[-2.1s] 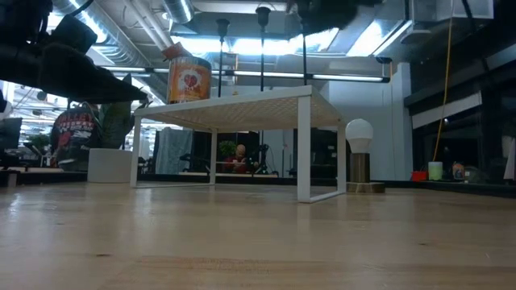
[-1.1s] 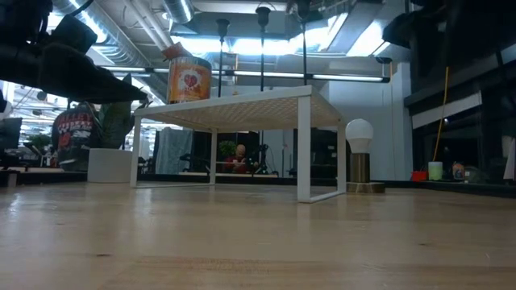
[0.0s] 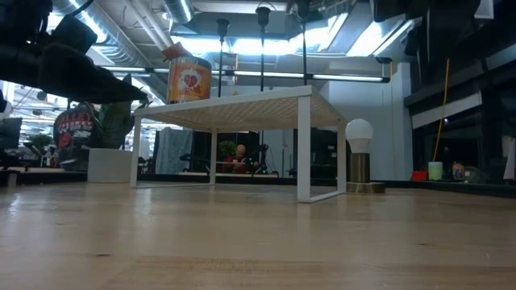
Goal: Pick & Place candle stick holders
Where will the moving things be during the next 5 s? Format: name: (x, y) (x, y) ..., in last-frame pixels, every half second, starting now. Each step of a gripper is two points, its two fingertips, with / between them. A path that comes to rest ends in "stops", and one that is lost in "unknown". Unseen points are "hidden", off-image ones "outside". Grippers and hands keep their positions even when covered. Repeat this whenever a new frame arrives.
robot's right gripper: (428, 33)/(422, 57) (468, 41)/(457, 66) (502, 82)/(494, 95) outside outside outside outside outside outside outside outside

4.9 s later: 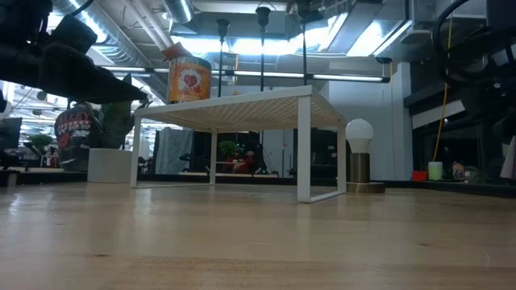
silver candle tin with orange label: hidden hidden hidden (507, 126) (485, 91) (426, 65) (366, 51) (327, 53) (306, 59) (297, 59) (292, 64)
robot's right gripper: outside outside outside outside (495, 64)/(472, 92) (404, 27)/(388, 63) (353, 15)/(341, 50) (305, 29)/(295, 53) (291, 44)/(282, 64) (284, 42)/(276, 62) (281, 53)/(272, 73)

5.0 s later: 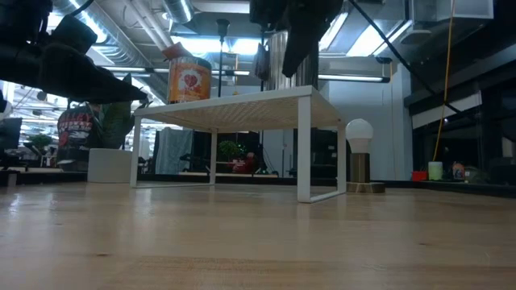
robot's right gripper: (281, 53)/(272, 73) (278, 50)/(270, 72) (271, 40)/(265, 65) (273, 18)/(267, 42) outside/(292, 3) outside outside (449, 3)/(417, 40) (410, 41)/(389, 67) (379, 21)/(358, 50) (351, 11)/(340, 38)

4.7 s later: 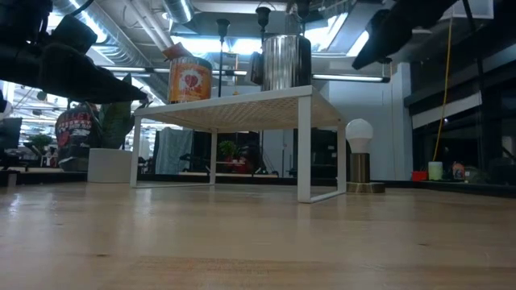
silver candle tin with orange label: (286, 64) (286, 64) (286, 64) (286, 64) (286, 64) (286, 64) (283, 64) (276, 64) (256, 66) (241, 68) (235, 69)
robot's right gripper: (366, 15)/(350, 45) (351, 9)/(342, 32) (340, 19)/(338, 35) (325, 28)/(328, 46) (314, 36)/(317, 54) (303, 40)/(305, 58) (302, 48)/(304, 57) (299, 47)/(300, 55) (279, 52)/(281, 59) (255, 61)/(259, 67) (254, 54)/(258, 60)

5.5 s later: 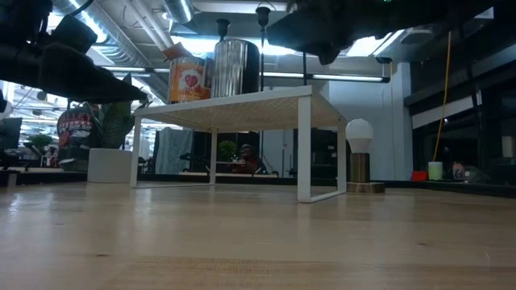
robot's left gripper: (144, 95)/(136, 93) (144, 95)/(136, 93) (144, 96)/(136, 90) (142, 101)/(131, 69) (135, 69)/(99, 25) (127, 56)/(74, 13) outside outside outside outside outside
robot's right gripper: (261, 12)/(263, 21) (279, 1)/(273, 17) outside/(294, 8) outside outside outside outside/(306, 12) outside/(306, 13) stops

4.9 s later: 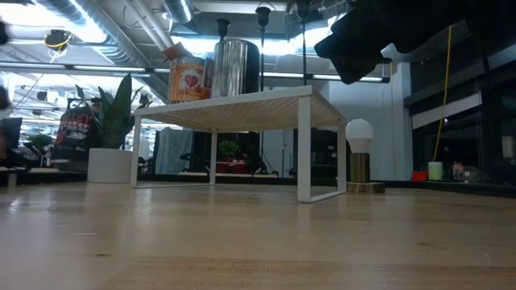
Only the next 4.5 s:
silver candle tin with orange label: hidden (64, 140) (75, 137) (77, 137) (77, 137) (191, 144) (284, 152) (321, 155) stops
robot's left gripper: outside (131, 150)/(71, 136) (94, 123)/outside (11, 141)/outside (73, 199)/outside (178, 177)/(98, 189) (265, 134)/(245, 127) (250, 79)/(214, 62) (185, 58)/(137, 26) (131, 66)/(68, 31)
robot's right gripper: outside/(307, 16) (317, 2)/(305, 21) (323, 14)/(311, 33) (323, 15)/(311, 33) (323, 15)/(311, 33) (323, 15)/(311, 33) (321, 18)/(310, 35) (323, 22)/(312, 39) (327, 25)/(315, 42) (327, 25)/(315, 42)

